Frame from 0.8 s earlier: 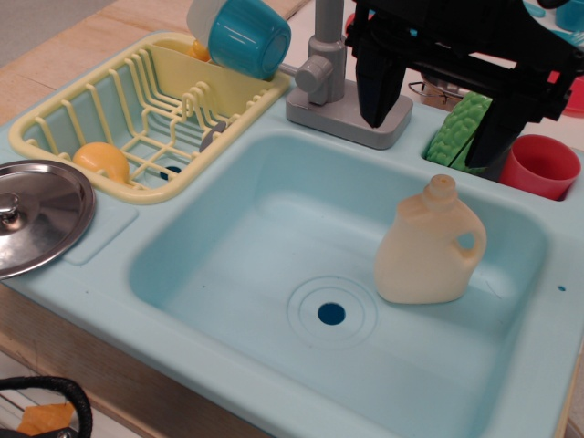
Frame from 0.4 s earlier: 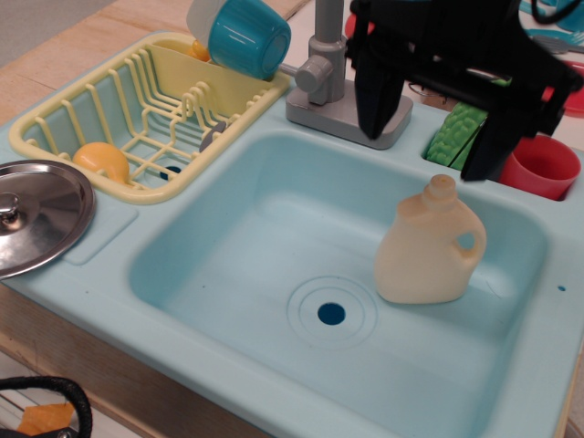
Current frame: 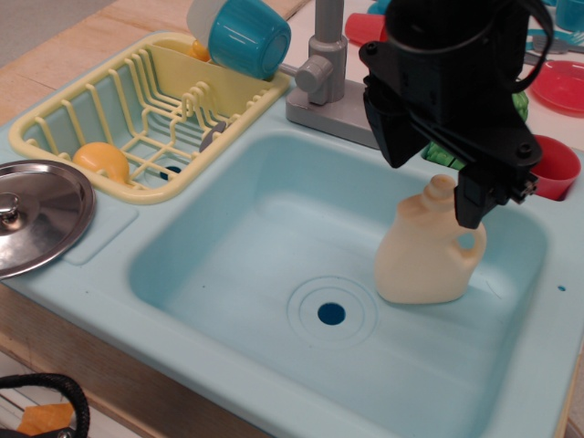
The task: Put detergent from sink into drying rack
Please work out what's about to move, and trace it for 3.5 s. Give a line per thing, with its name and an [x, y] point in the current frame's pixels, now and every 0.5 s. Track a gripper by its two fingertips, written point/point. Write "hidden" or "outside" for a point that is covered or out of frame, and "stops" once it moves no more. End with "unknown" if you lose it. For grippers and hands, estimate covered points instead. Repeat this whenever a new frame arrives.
cream detergent bottle: [429, 248] [430, 245] [432, 242] [433, 240] [412, 212] [338, 161] [232, 98] [148, 47]
black robot gripper: [395, 166]/[468, 226] [392, 190]/[454, 240] [388, 215]/[441, 254] [385, 239]/[427, 268] [361, 219]/[405, 247] [288, 167]/[337, 194] [185, 103]/[238, 126] [103, 51]/[160, 71]

